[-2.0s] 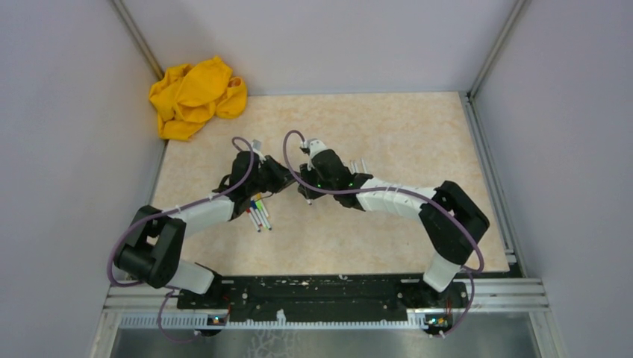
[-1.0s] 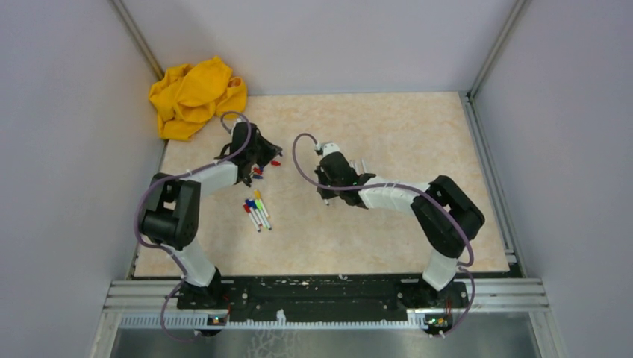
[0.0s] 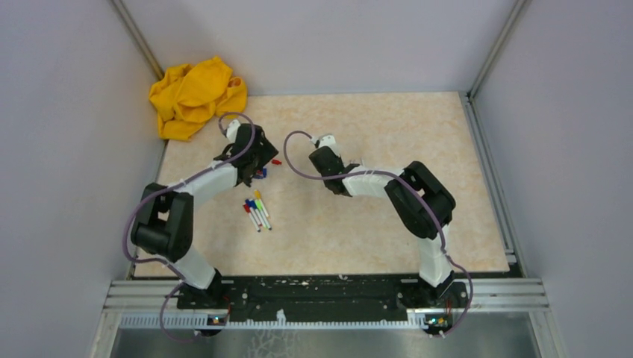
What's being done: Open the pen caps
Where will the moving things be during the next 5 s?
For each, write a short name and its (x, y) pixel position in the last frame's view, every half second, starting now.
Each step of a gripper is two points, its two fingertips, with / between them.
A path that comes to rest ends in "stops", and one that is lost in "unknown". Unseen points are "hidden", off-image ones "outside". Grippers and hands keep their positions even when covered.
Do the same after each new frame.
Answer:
white marker with yellow tip: (263, 206) (263, 206) (263, 206) hidden hidden hidden hidden (296, 177) (294, 175) (297, 176) (303, 176)
yellow cap: (258, 196) (258, 196) (258, 196) hidden hidden hidden hidden (288, 164) (286, 164) (290, 165) (292, 160)
robot's left gripper: (260, 161)/(274, 149) (242, 161)/(259, 145) (209, 161)/(222, 142) (205, 164)/(218, 145) (205, 164)/(217, 145) (204, 164)/(217, 144) (220, 161)/(235, 142) (259, 163)/(273, 147) (280, 166)/(290, 153) (290, 160)/(290, 160) (294, 158)/(294, 158)
robot's right gripper: (333, 175)/(337, 174) (319, 176)/(328, 171) (268, 193)/(276, 186) (262, 208)/(269, 201) (264, 210)/(271, 203) (267, 205)/(268, 205) (300, 191)/(301, 191) (296, 176)/(296, 176) (293, 175)/(293, 175) (297, 175)/(297, 175) (293, 172)/(296, 170)

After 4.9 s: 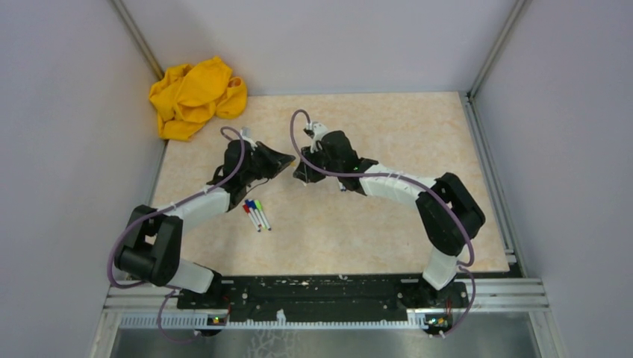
white marker with yellow tip: (301, 174) (312, 186) (323, 198) (326, 182) (332, 183) (332, 183) hidden hidden (332, 183) stops
yellow cap: (294, 162) (283, 150) (273, 138) hidden (278, 171) (278, 171) (278, 171) hidden (278, 171) stops
robot's left gripper: (293, 158)/(293, 158) (293, 157)/(293, 157) (272, 134)/(273, 133) (267, 156)/(269, 154) (264, 167)/(270, 162) (259, 164)/(268, 157) (247, 162)/(258, 151) (209, 151)/(219, 136) (195, 143)/(205, 129) stops
robot's right gripper: (295, 174)/(298, 172) (294, 170)/(294, 170) (319, 193)/(319, 193) (324, 175)/(325, 175) (330, 180)/(331, 180) (332, 178)/(336, 177) (322, 178)/(329, 175) (282, 191)/(289, 186) (266, 209)/(272, 204) (264, 216)/(270, 210) (263, 218)/(269, 212)

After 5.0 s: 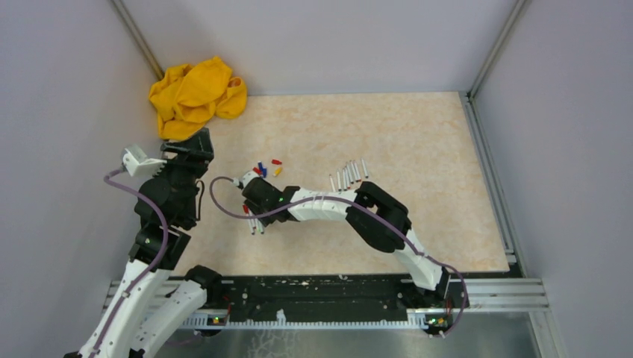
white marker with green tip: (258, 221) (257, 221) (257, 221) (258, 220) (262, 218) (271, 218) (302, 208) (300, 190) (299, 183) (300, 180) (302, 185)
white marker with blue cap: (251, 214) (250, 214) (250, 214) (250, 214) (249, 214) (240, 219) stops
robot's left gripper: (194, 142)/(205, 128) (195, 142)/(206, 128) (195, 143)/(206, 128) (194, 143)/(204, 129) (192, 143)/(203, 129) (194, 144)/(208, 126) (221, 145)/(239, 127) (263, 156)/(279, 142) (287, 172)/(297, 161) (294, 168)/(297, 164) (295, 167)/(296, 165)
robot's right gripper: (263, 218)/(269, 212) (260, 217)/(267, 212) (256, 216)/(262, 210) (258, 220)/(264, 214) (258, 220)/(265, 214) (269, 216)/(270, 216) (302, 208)/(303, 208) (298, 186)/(298, 185) (297, 177)/(298, 177) stops

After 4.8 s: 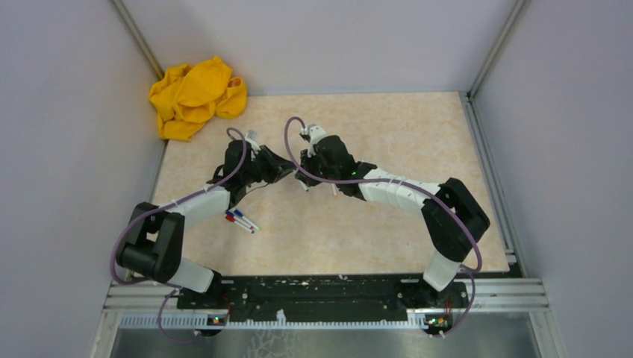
white marker with green tip: (301, 180) (303, 192) (306, 198) (308, 199) (308, 198) (309, 197) hidden hidden hidden hidden hidden
green cap: (294, 170) (294, 170) (281, 171) hidden hidden hidden (266, 183) stops
robot's left gripper: (295, 166)/(296, 165) (296, 167)/(297, 165) (282, 166)/(283, 165) (268, 181)/(270, 180) (265, 183)/(268, 180) (261, 182)/(268, 177) (258, 177)/(265, 171) (255, 168)/(262, 162) (254, 168)/(261, 162) (245, 169)/(260, 155) (217, 149)/(232, 131)
robot's right gripper: (298, 174)/(298, 174) (297, 175)/(298, 174) (299, 179)/(301, 178) (307, 195)/(312, 192) (305, 198)/(310, 194) (307, 194)/(308, 194) (316, 188)/(317, 187) (329, 183)/(329, 183) (337, 180)/(338, 179) (333, 180)/(342, 176) (304, 182)/(313, 176)

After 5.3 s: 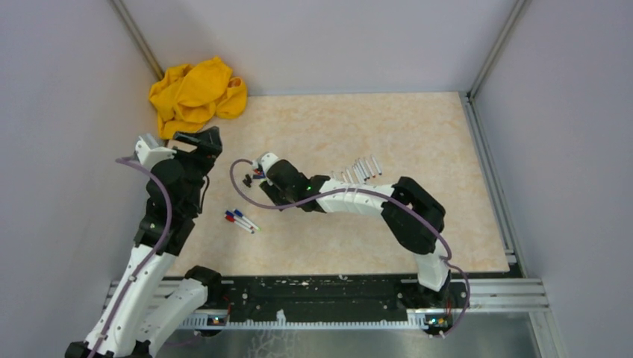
white marker with blue tip: (248, 221) (248, 221) (248, 221) hidden (249, 220) (263, 204) (281, 185) (289, 176) stops
blue cap: (238, 213) (238, 213) hidden hidden hidden hidden (280, 163) stops
robot's left gripper: (201, 146)/(214, 127) (195, 143)/(208, 124) (192, 143)/(205, 124) (192, 143)/(206, 124) (194, 144)/(208, 124) (211, 146)/(227, 126) (250, 161)/(264, 144) (274, 170)/(285, 156) (280, 167)/(285, 160) (282, 164)/(283, 162) (285, 164)/(285, 164)
robot's right gripper: (275, 199)/(283, 191) (258, 219)/(265, 211) (254, 226)/(260, 218) (255, 229)/(259, 222) (256, 223)/(256, 223) (288, 211)/(288, 211) (295, 183)/(295, 183) (294, 180)/(294, 180) (294, 181)/(294, 181) stops

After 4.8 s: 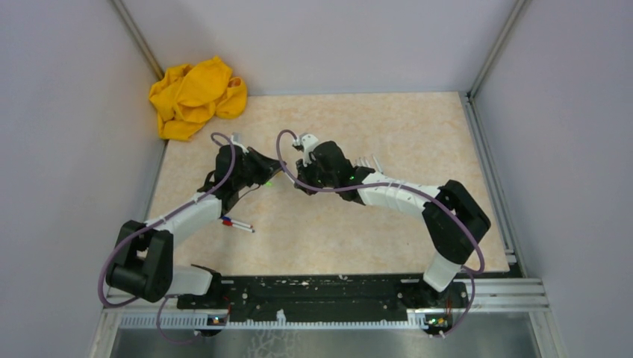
white marker with blue tip: (292, 178) (293, 177) (301, 183) (313, 192) hidden hidden hidden hidden hidden (339, 183) (339, 183)
blue cap: (283, 165) (284, 165) (274, 160) (258, 153) hidden hidden hidden (250, 167) stops
robot's left gripper: (283, 163)/(283, 163) (287, 164)/(287, 163) (285, 164)/(286, 163) (254, 149)/(254, 148) (251, 159)/(257, 153) (249, 167)/(258, 157) (247, 163)/(257, 152) (245, 161)/(256, 148) (222, 144)/(237, 125) (198, 137)/(209, 119) (198, 134)/(208, 118)
robot's right gripper: (297, 183)/(297, 183) (290, 180)/(295, 176) (289, 176)/(290, 176) (308, 194)/(308, 194) (316, 180)/(316, 179) (329, 181)/(329, 181) (333, 178)/(336, 177) (330, 177)/(335, 174) (295, 183)/(302, 176) (256, 211)/(261, 201) (243, 223)/(248, 213)

